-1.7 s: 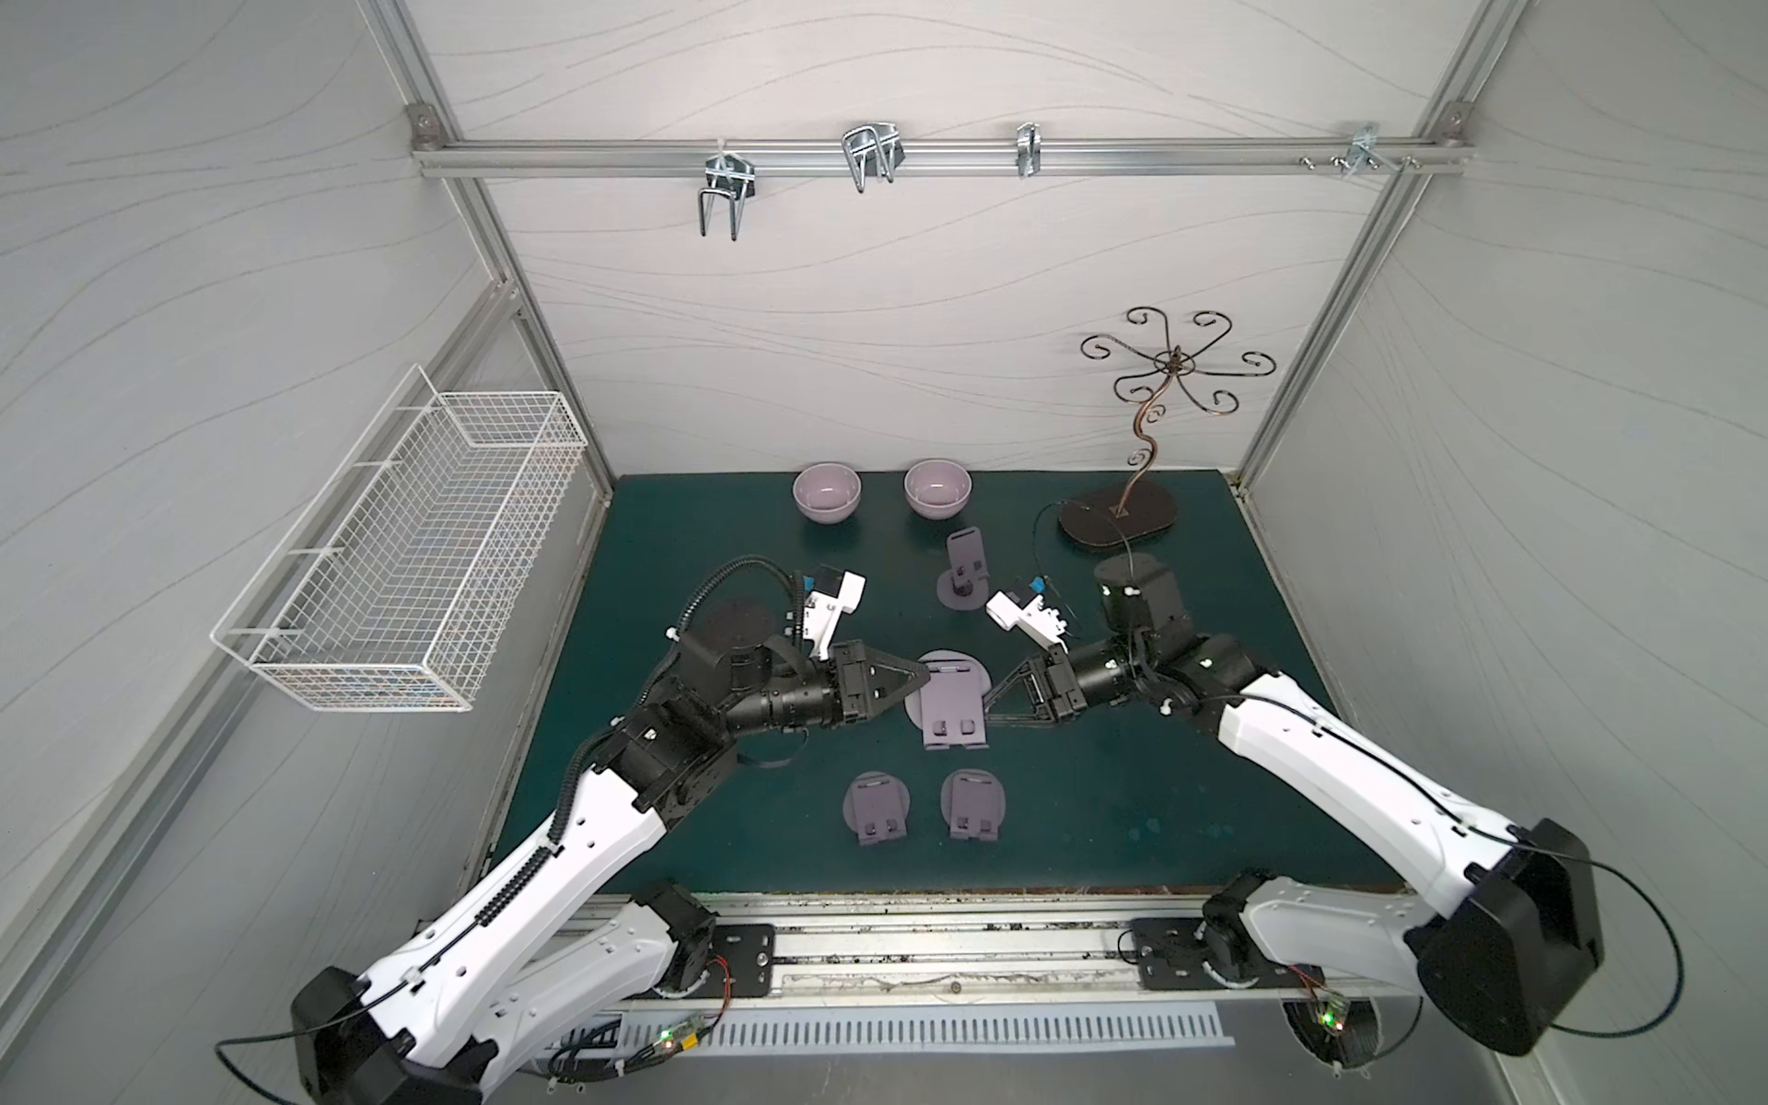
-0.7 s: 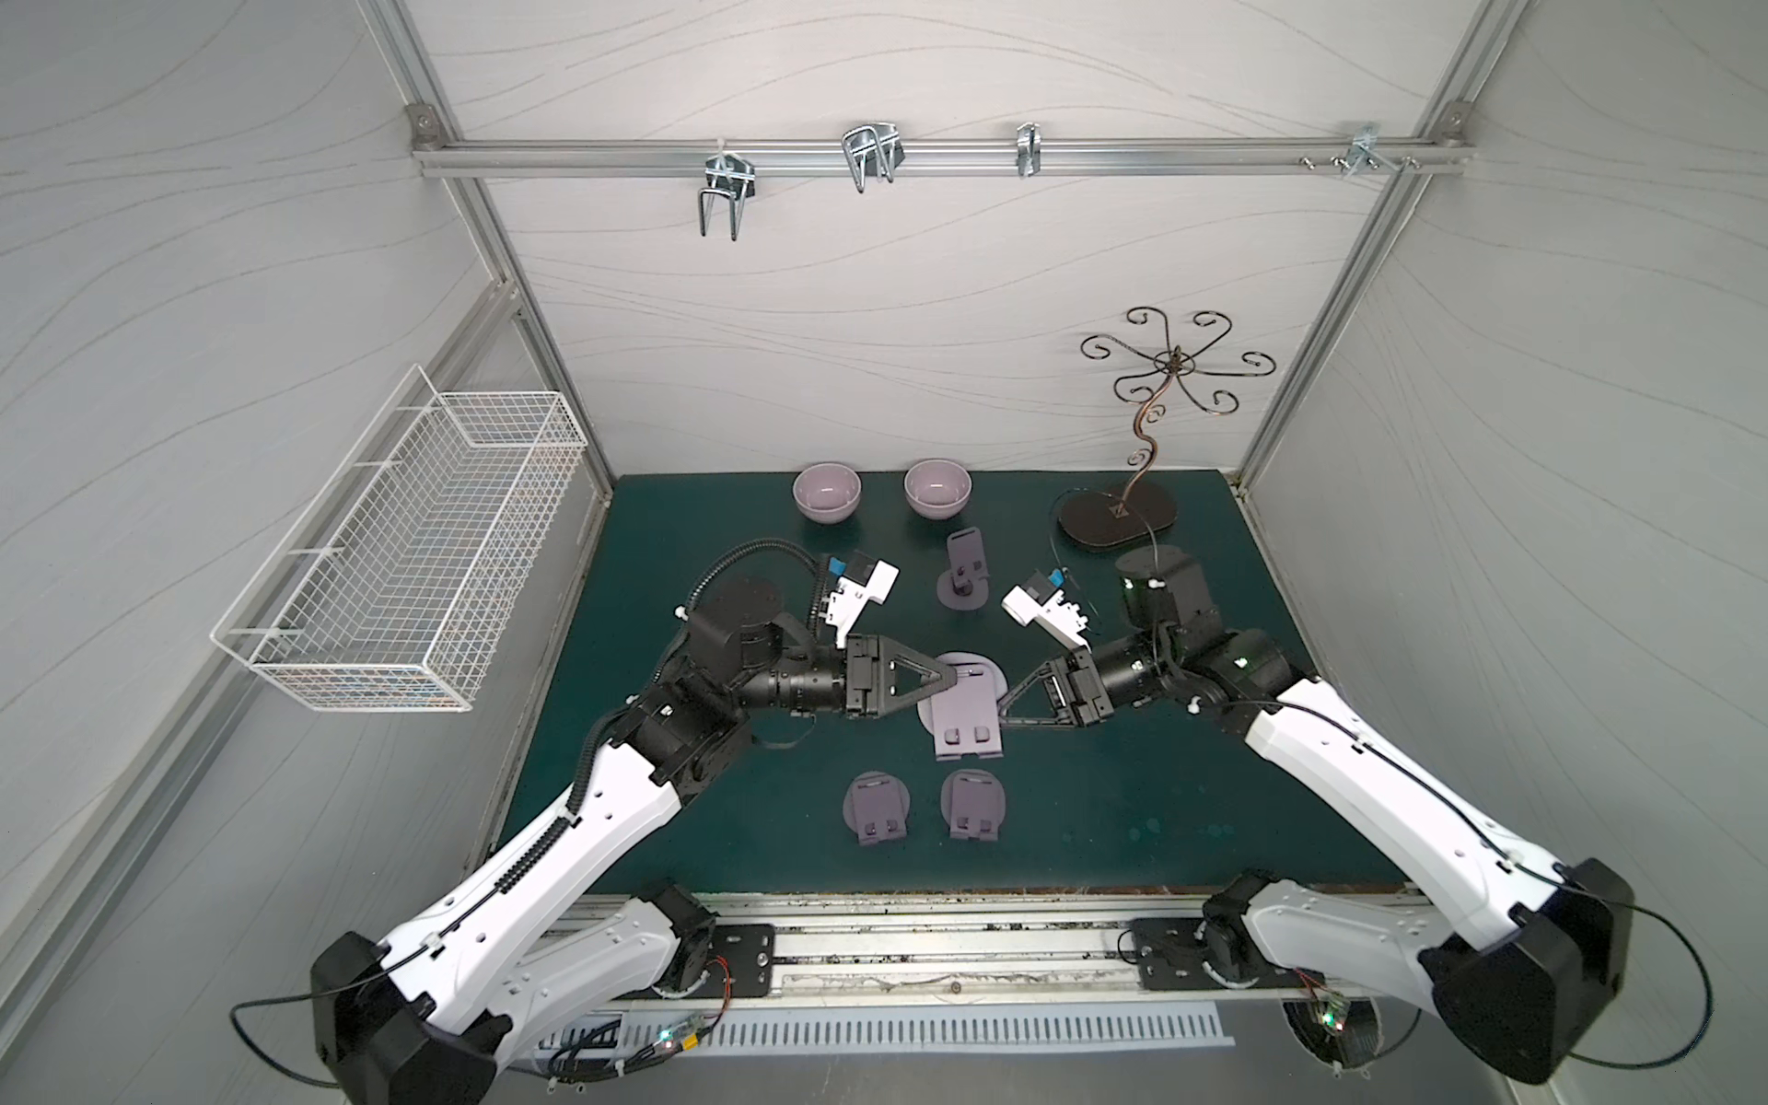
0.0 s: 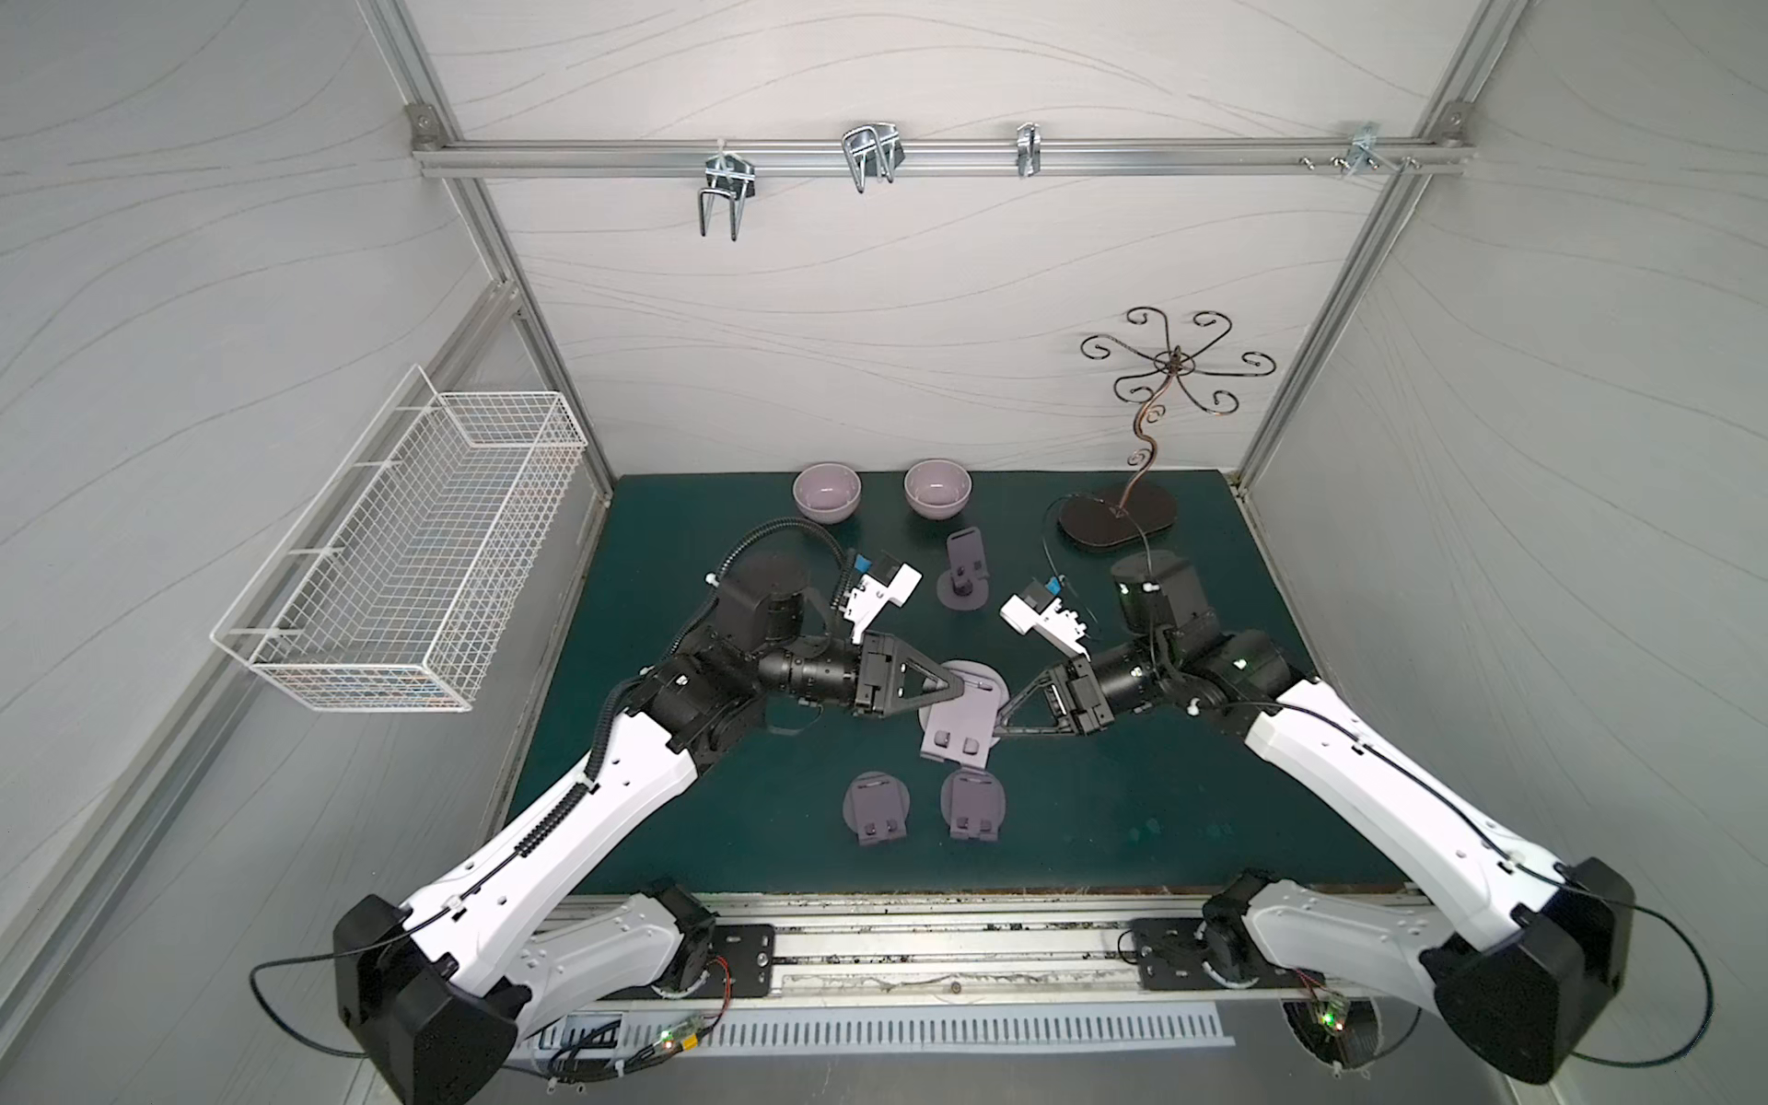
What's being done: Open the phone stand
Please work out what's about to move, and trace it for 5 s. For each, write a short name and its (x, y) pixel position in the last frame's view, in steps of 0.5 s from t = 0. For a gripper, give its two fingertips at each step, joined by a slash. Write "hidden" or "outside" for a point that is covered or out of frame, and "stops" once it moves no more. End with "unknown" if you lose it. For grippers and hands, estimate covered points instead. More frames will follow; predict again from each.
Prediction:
purple phone stand: (964, 713) (966, 713) (967, 684) (943, 633) (885, 520) (895, 566) (898, 594) (903, 605) (914, 611) (921, 627) (923, 641)
left gripper: (964, 682)/(964, 691) (969, 682)/(969, 691) (974, 645)/(974, 653) (942, 596)/(942, 605) (868, 482)/(871, 490) (881, 536)/(881, 544) (879, 564)/(881, 572) (887, 572)/(889, 580) (898, 580)/(898, 588) (909, 592)/(909, 600) (915, 592)/(915, 601)
right gripper: (997, 715)/(994, 735) (1002, 720)/(999, 737) (996, 701)/(987, 720) (986, 701)/(984, 714) (993, 750)/(995, 761) (1014, 657)/(1014, 674) (959, 635)/(959, 652) (942, 627)/(942, 641) (942, 622)/(945, 644) (929, 620)/(934, 649) (923, 638)/(922, 665)

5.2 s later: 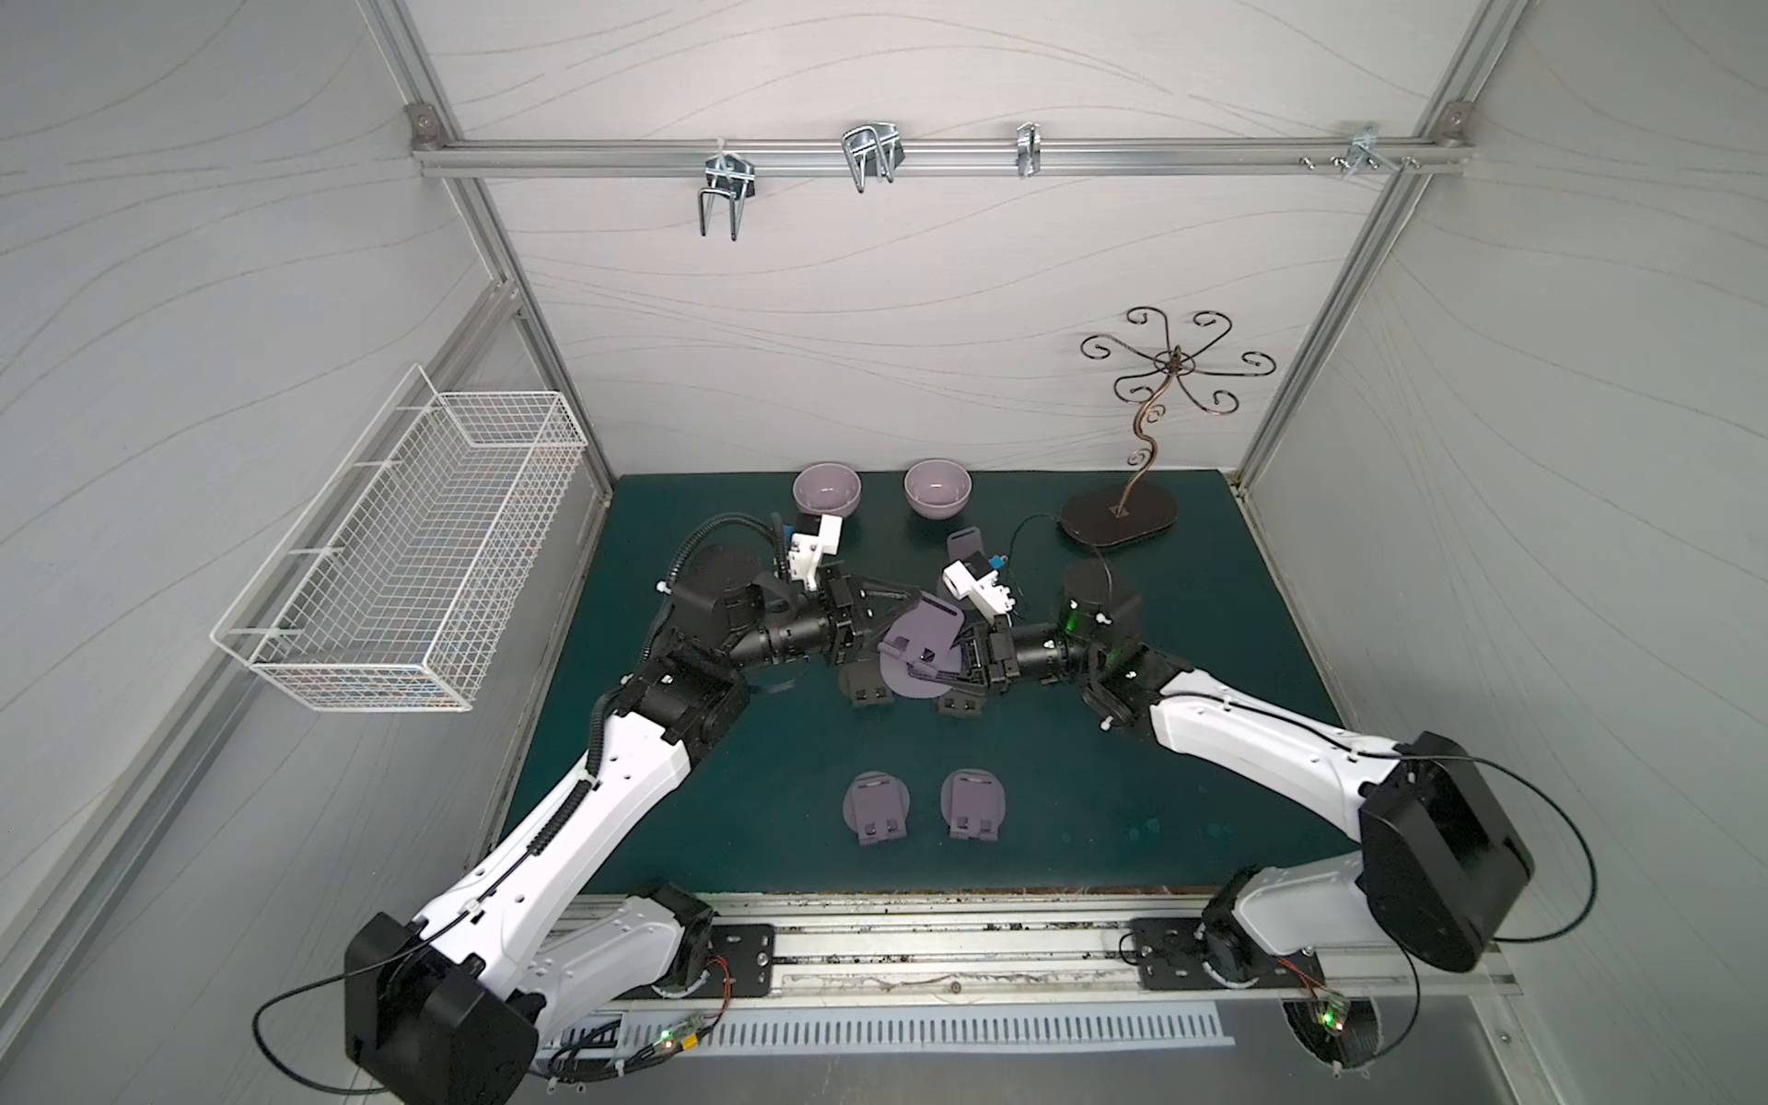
purple phone stand: (923, 646) (927, 648) (931, 649) (931, 649) (930, 649) (929, 648) (934, 641) (938, 634) (946, 622) (936, 608) (918, 581)
left gripper: (917, 591)/(917, 599) (892, 558)/(894, 566) (867, 525)/(870, 533) (895, 556)/(893, 570) (922, 583)/(917, 601) (945, 593)/(941, 607) (957, 588)/(953, 602) (970, 584)/(965, 598) (975, 581)/(971, 590) (964, 569)/(961, 577) (941, 544)/(938, 552)
right gripper: (920, 646)/(914, 671) (925, 660)/(920, 680) (931, 674)/(925, 688) (931, 674)/(925, 688) (930, 673)/(924, 687) (926, 667)/(920, 680) (928, 657)/(923, 671) (931, 648)/(925, 662) (938, 638)/(934, 651) (1025, 622)/(1027, 643) (1047, 627)/(1050, 647)

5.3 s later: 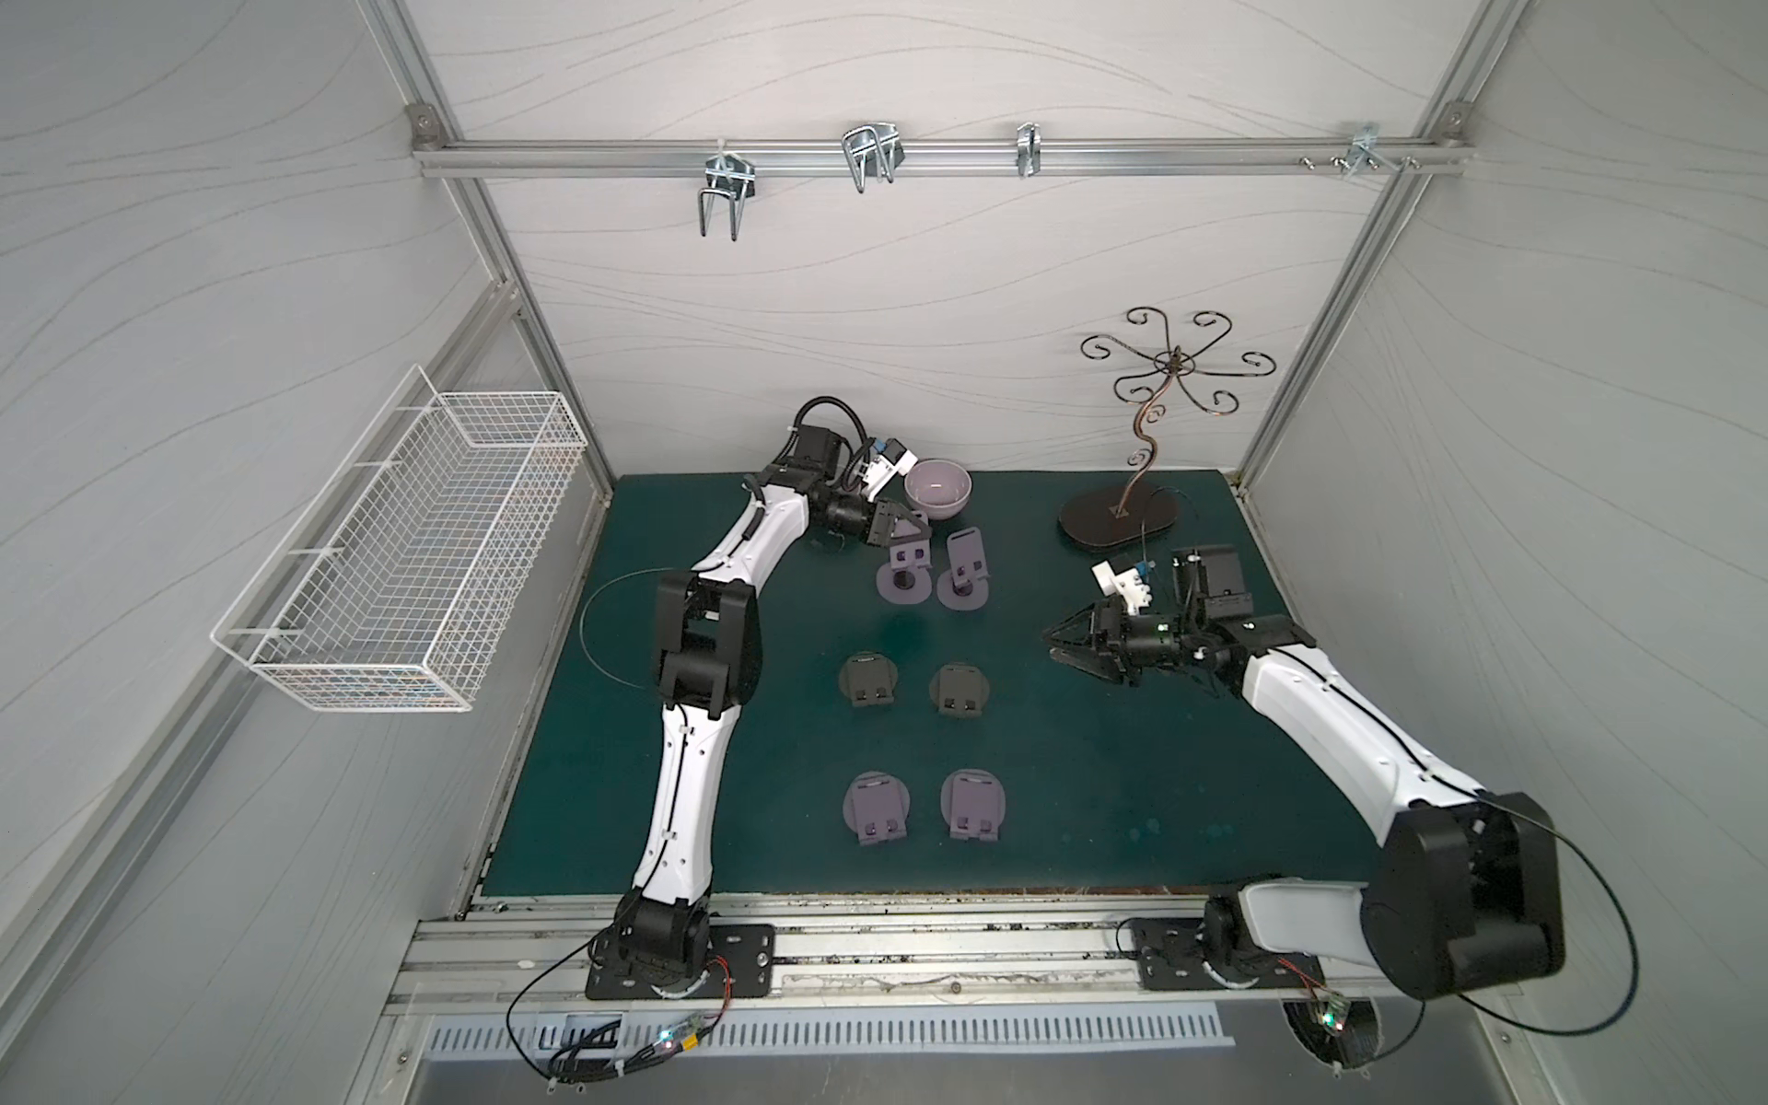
left gripper: (925, 528)/(923, 536) (921, 536)/(917, 546) (905, 527)/(900, 538) (921, 552)/(916, 562) (978, 627)/(972, 635) (970, 677)/(961, 691) (967, 674)/(956, 688) (972, 672)/(959, 683) (976, 671)/(965, 678) stops
right gripper: (1047, 633)/(1050, 652) (1039, 635)/(1041, 653) (1037, 632)/(1040, 649) (1047, 628)/(1050, 647) (1066, 630)/(1069, 649) (1066, 660)/(1075, 680) (1064, 660)/(1069, 682) (1062, 662)/(1067, 682) (1061, 663)/(1066, 682) stops

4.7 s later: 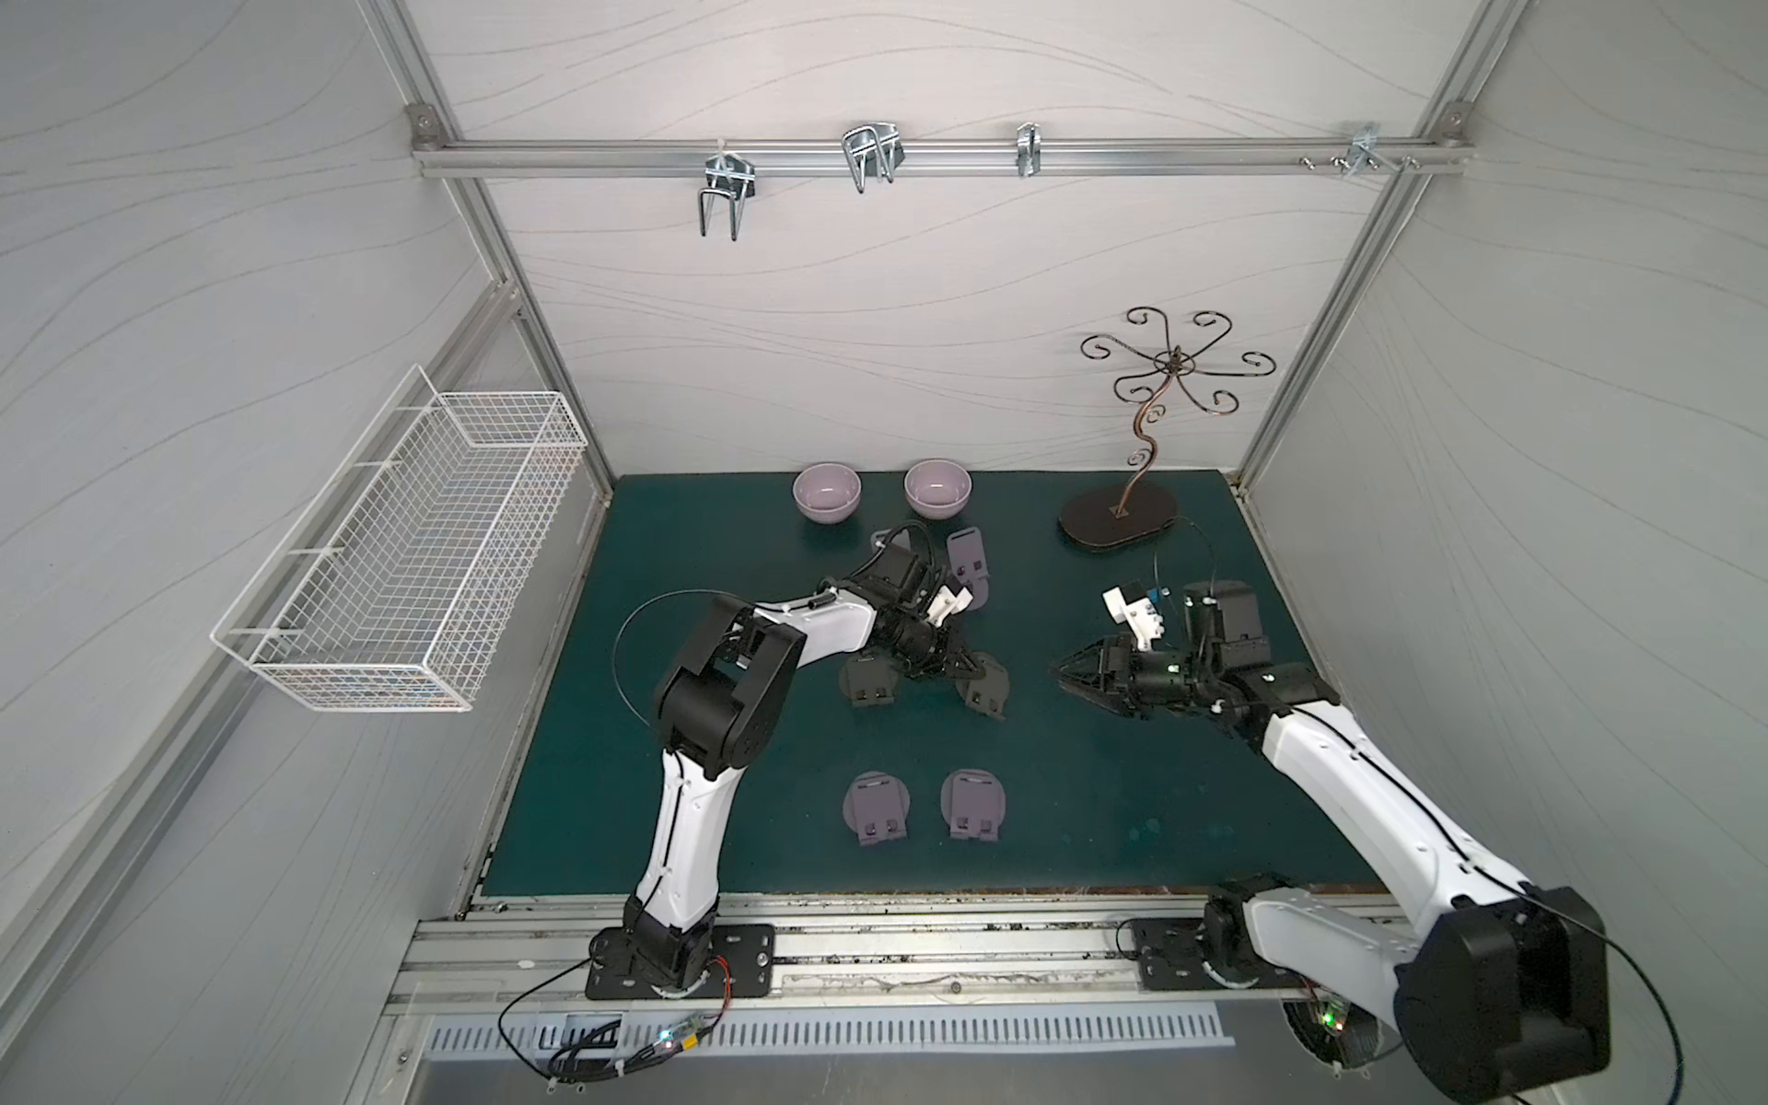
dark grey phone stand: (981, 685) (974, 671) (977, 673) (985, 674) (990, 677) (992, 677) (994, 679) (994, 676) (991, 667) (987, 648) (982, 640)
left gripper: (984, 669)/(978, 674) (973, 656)/(970, 664) (972, 657)/(969, 665) (977, 660)/(974, 666) (981, 662)/(979, 667) (984, 660)/(981, 666) (986, 662)/(983, 668) (986, 659)/(984, 665) (983, 646)/(980, 652) (982, 617)/(980, 624) (979, 599)/(976, 608)
right gripper: (1055, 669)/(1061, 685) (1049, 679)/(1057, 695) (1031, 694)/(1037, 713) (1004, 691)/(1007, 708) (1005, 685)/(1011, 704) (1027, 670)/(1029, 687) (1011, 685)/(1014, 710) (1009, 685)/(1008, 713) (1011, 677)/(1008, 703) (1005, 661)/(1000, 686) (993, 656)/(989, 677)

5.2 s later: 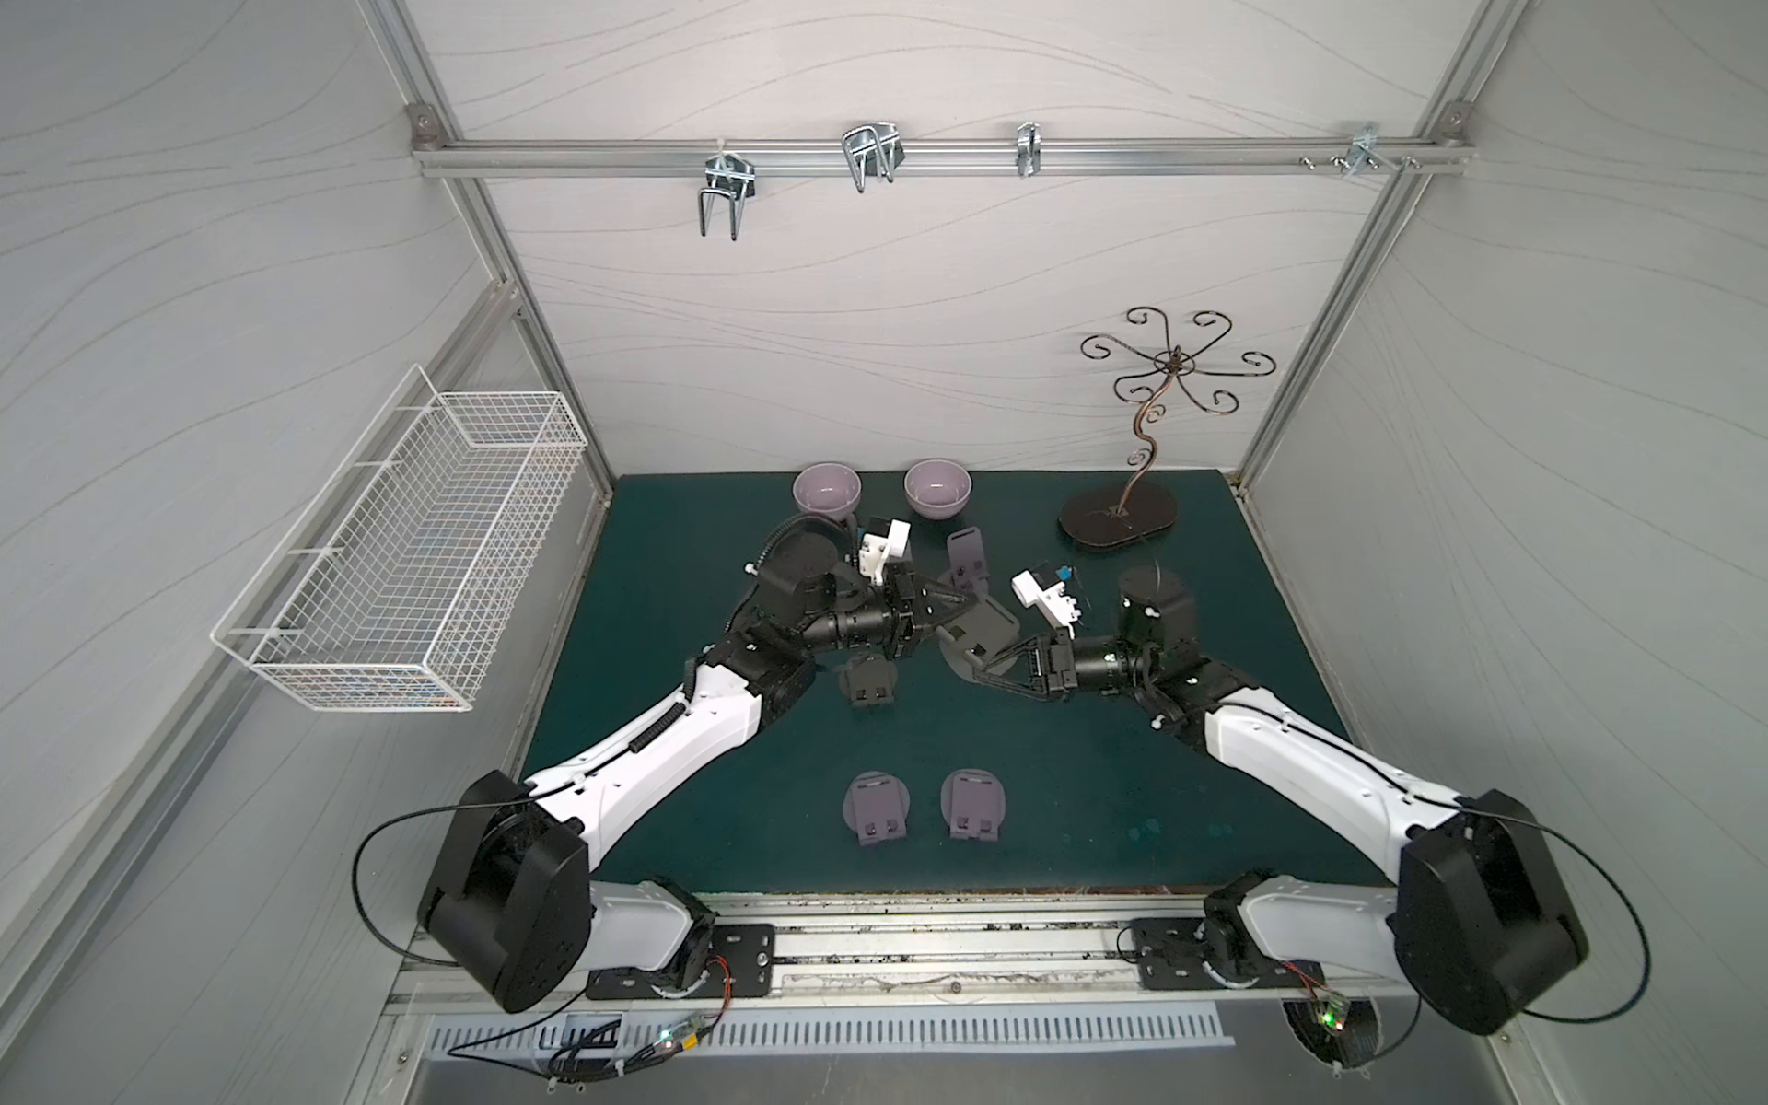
dark grey phone stand: (978, 641) (972, 644) (977, 661) (984, 677) (988, 689) (986, 690) (984, 691) (984, 686) (985, 673) (990, 661) (1002, 640)
left gripper: (975, 599)/(972, 608) (959, 599)/(956, 608) (968, 605)/(963, 620) (984, 608)/(980, 621) (997, 619)/(994, 631) (1005, 645)/(1000, 658) (1017, 657)/(1014, 668) (1016, 651)/(1013, 661) (1016, 640)/(1013, 648) (1021, 630)/(1018, 638) (1030, 607)/(1028, 615)
right gripper: (986, 660)/(984, 677) (989, 669)/(986, 685) (998, 685)/(992, 702) (1006, 700)/(995, 717) (1011, 711)/(997, 727) (1011, 713)/(997, 729) (1005, 713)/(994, 729) (1003, 709)/(992, 726) (1005, 698)/(994, 714) (1010, 686)/(1001, 702) (1021, 661)/(1019, 686)

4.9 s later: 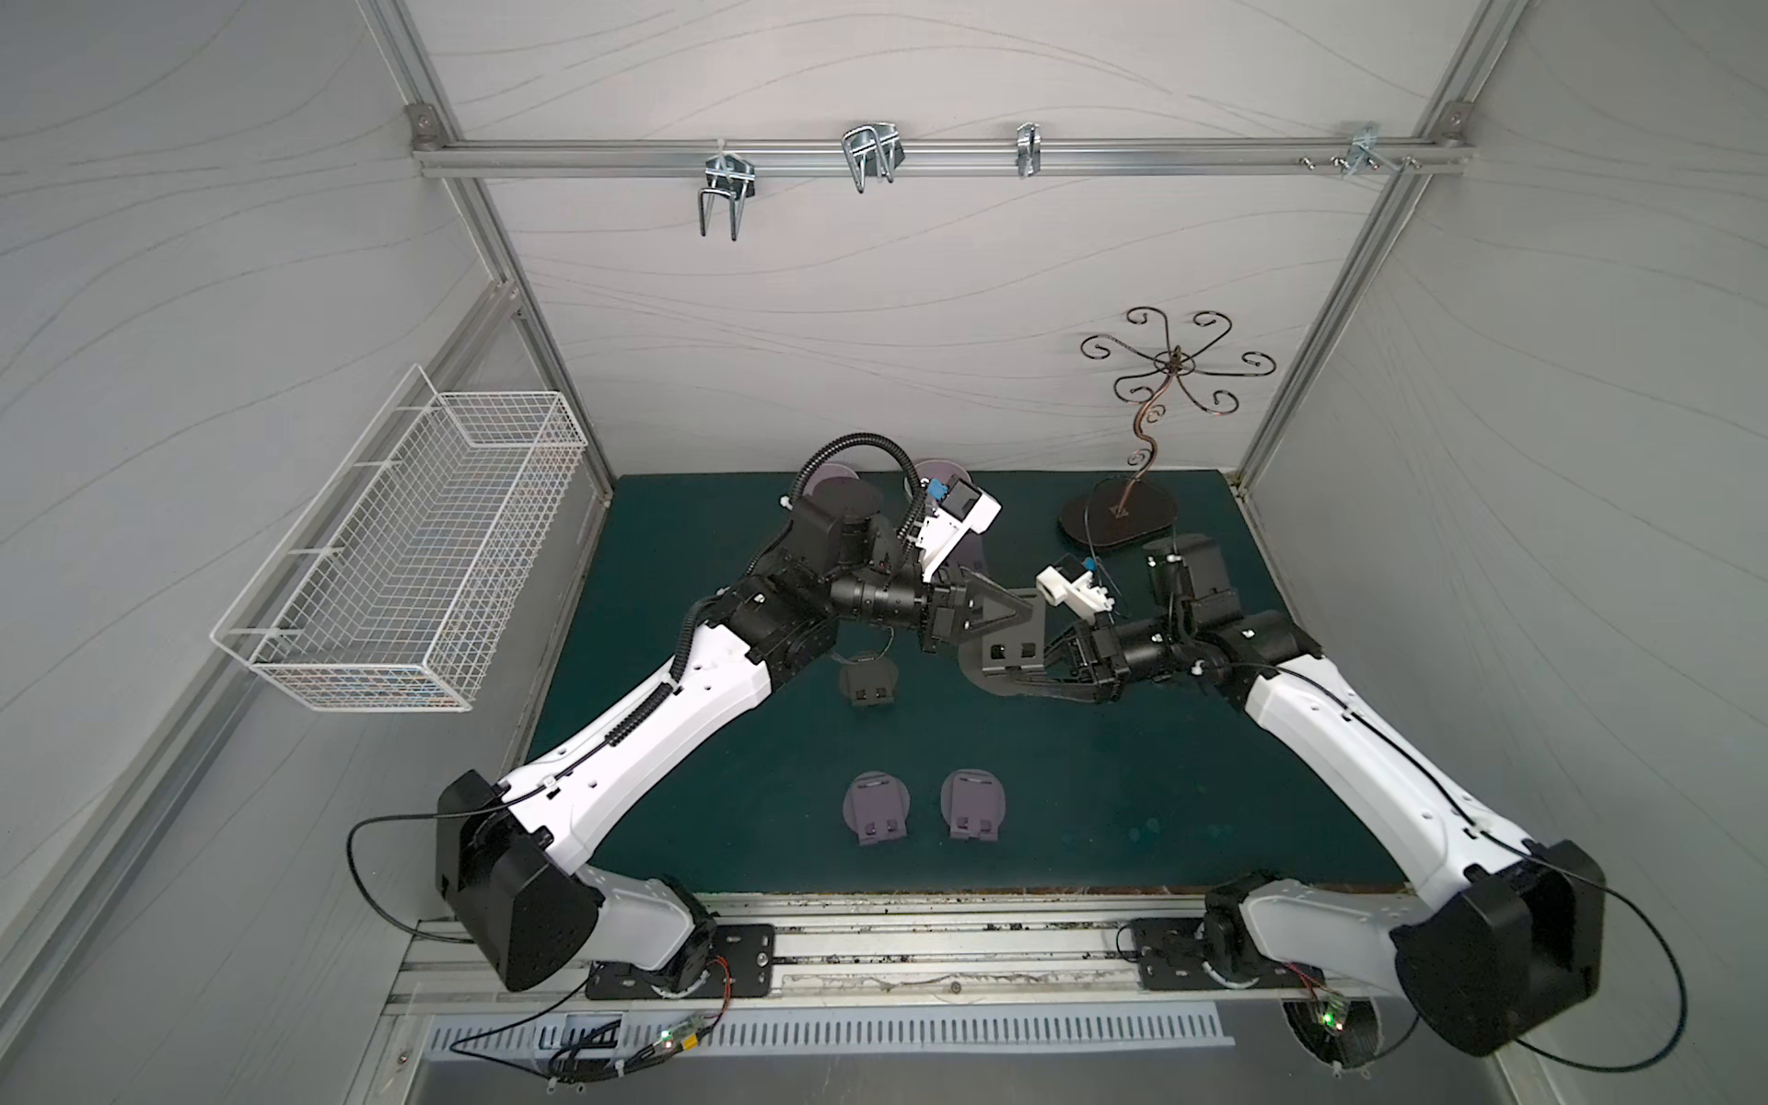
dark grey phone stand: (1003, 641) (1000, 633) (1003, 674) (992, 672) (982, 670) stops
left gripper: (1030, 608)/(1028, 616) (1030, 602)/(1028, 611) (1030, 644)/(1028, 652) (1019, 644)/(1015, 652) (1007, 644)/(1002, 652) (997, 630)/(986, 644) (903, 588)/(898, 602) (876, 674)/(867, 688) (878, 667)/(870, 679) (879, 661)/(872, 670) (883, 658)/(877, 666)
right gripper: (1017, 663)/(1011, 688) (1052, 649)/(1066, 674) (1102, 633)/(1124, 671) (1109, 635)/(1129, 667) (1115, 637)/(1133, 663) (1113, 644)/(1130, 663) (1088, 657)/(1102, 677) (1042, 669)/(1052, 685) (1025, 673)/(1034, 690) (1009, 674)/(1017, 691) (1008, 672)/(1016, 688)

